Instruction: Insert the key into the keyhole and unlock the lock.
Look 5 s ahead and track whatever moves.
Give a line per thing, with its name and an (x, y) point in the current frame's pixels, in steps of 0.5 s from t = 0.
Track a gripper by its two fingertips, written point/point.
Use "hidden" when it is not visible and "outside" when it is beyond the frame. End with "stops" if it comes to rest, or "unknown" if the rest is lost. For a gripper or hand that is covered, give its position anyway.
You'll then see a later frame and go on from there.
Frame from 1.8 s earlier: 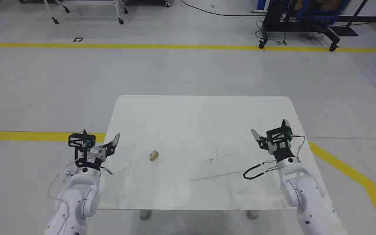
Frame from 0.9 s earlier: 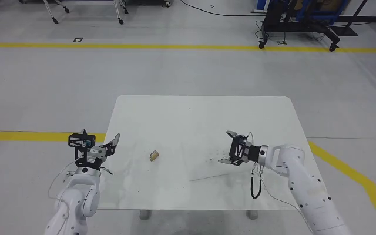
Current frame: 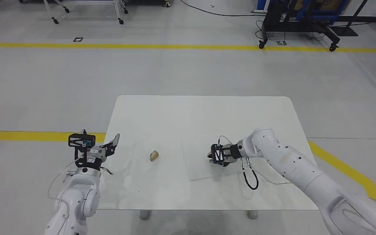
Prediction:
small metal key: (213, 159) (212, 154) (212, 151) (213, 144) (214, 132) (209, 128) (201, 126) (198, 126) (197, 127) stops
robot's left gripper: (84, 130)/(122, 134) (84, 130)/(122, 134) (84, 130)/(122, 134) (84, 130)/(122, 134) (87, 131)/(119, 134) (166, 129)/(162, 131) (188, 131)/(187, 137) (196, 132)/(196, 135) (193, 130)/(194, 133) (194, 130)/(194, 132) (192, 130)/(192, 130)
robot's right gripper: (210, 163)/(209, 156) (209, 157)/(209, 157) (211, 151)/(211, 150) (216, 135)/(216, 135) (218, 130)/(218, 130) (212, 122)/(212, 122) (203, 122)/(203, 122) (200, 123)/(200, 123) (201, 121)/(201, 121) (197, 124)/(197, 124) (198, 124)/(198, 124)

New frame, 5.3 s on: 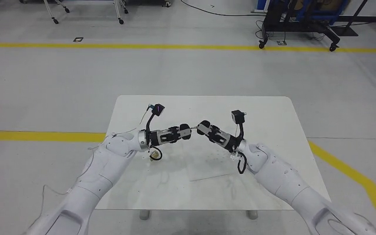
small metal key: (194, 128) (195, 129) (195, 129) (194, 130) (193, 131) (193, 132) (196, 128) (202, 119) (205, 118) (207, 117) (209, 116)
robot's left gripper: (192, 130)/(192, 130) (188, 127)/(188, 134) (193, 129)/(193, 131) (193, 129)/(193, 129) (191, 130)/(191, 130) (192, 132)/(192, 132) (181, 123)/(183, 128) (139, 132)/(159, 156) (145, 139)/(162, 164) (153, 146)/(160, 158) (155, 149)/(159, 154)
robot's right gripper: (198, 125)/(198, 124) (197, 127)/(197, 126) (197, 126)/(197, 126) (196, 127)/(196, 127) (195, 131)/(195, 129) (194, 132)/(194, 132) (196, 129)/(196, 128) (210, 115)/(210, 115) stops

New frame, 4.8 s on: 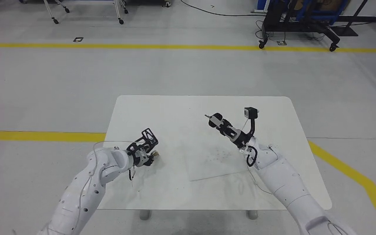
small metal key: (209, 116) (209, 116) (209, 116) (209, 116) (209, 116) (209, 116) (209, 115) (210, 115) (216, 113) (223, 112) (222, 112)
brass padlock: (154, 155) (154, 154) (155, 154) (156, 155) (159, 153) (161, 152) (168, 144) (176, 136) (176, 131) (183, 125) (185, 119)
robot's left gripper: (154, 147)/(160, 157) (157, 150)/(158, 151) (158, 150)/(160, 152) (156, 150)/(159, 154) (162, 148)/(162, 148) (163, 147)/(163, 147) (164, 147)/(164, 147) (178, 130)/(178, 130) (181, 130)/(181, 129) (189, 122)/(189, 122) (191, 115)/(191, 114)
robot's right gripper: (211, 116)/(211, 116) (211, 116)/(211, 116) (211, 116)/(211, 116) (211, 116)/(211, 116) (211, 116)/(211, 116) (211, 116)/(211, 116) (211, 116)/(211, 116) (212, 115)/(212, 115) (212, 115)/(212, 114) (225, 112)/(225, 112) (224, 112)/(224, 112)

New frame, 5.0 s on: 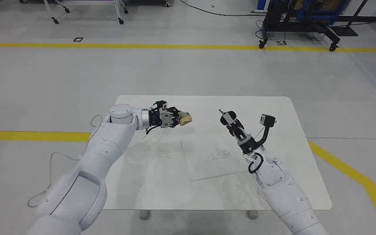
small metal key: (222, 112) (207, 112) (203, 119) (197, 123) (193, 126) (191, 126) (191, 125) (190, 125) stops
robot's right gripper: (224, 112)/(224, 112) (209, 112)/(209, 112) (205, 118)/(205, 118) (200, 124)/(200, 125) (193, 126)/(193, 126) (192, 124)/(192, 124) (193, 124)/(193, 124) (192, 124)/(192, 124) (188, 127)/(189, 127) stops

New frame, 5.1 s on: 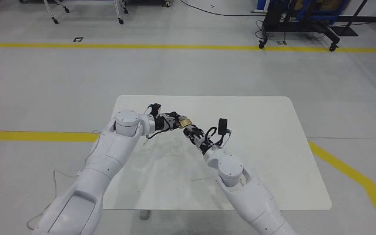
small metal key: (188, 126) (190, 125) (192, 126) (193, 126) (193, 126) (193, 127) (193, 125) (194, 121) (195, 117) (199, 119) (202, 120)
brass padlock: (184, 122) (186, 121) (187, 122) (188, 123) (188, 123) (188, 123) (189, 121) (190, 116) (191, 112) (195, 113) (199, 114)
robot's left gripper: (188, 118)/(188, 118) (188, 118)/(188, 118) (189, 119)/(189, 119) (189, 120)/(189, 119) (189, 119)/(189, 119) (189, 121)/(189, 120) (192, 123)/(192, 122) (192, 118)/(192, 118) (193, 106)/(193, 106) (201, 105)/(201, 105) (204, 107)/(204, 106)
robot's right gripper: (187, 125)/(187, 125) (190, 124)/(190, 124) (193, 124)/(193, 126) (193, 124)/(193, 127) (194, 124)/(194, 128) (197, 126)/(197, 126) (195, 124)/(195, 126) (199, 117)/(198, 137) (222, 120)/(204, 144) (214, 123)/(199, 139) (208, 122)/(198, 131)

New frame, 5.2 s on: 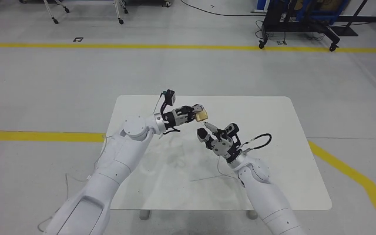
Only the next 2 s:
small metal key: (204, 121) (205, 122) (211, 122) (211, 121) (211, 143)
brass padlock: (201, 114) (202, 115) (206, 116) (206, 116) (207, 136)
robot's left gripper: (204, 107)/(204, 107) (206, 109)/(206, 109) (206, 109)/(206, 109) (204, 107)/(204, 107) (209, 133)/(209, 133)
robot's right gripper: (207, 121)/(198, 130) (205, 122)/(205, 122) (213, 121)/(213, 122) (218, 118)/(207, 129) (270, 117)/(237, 137)

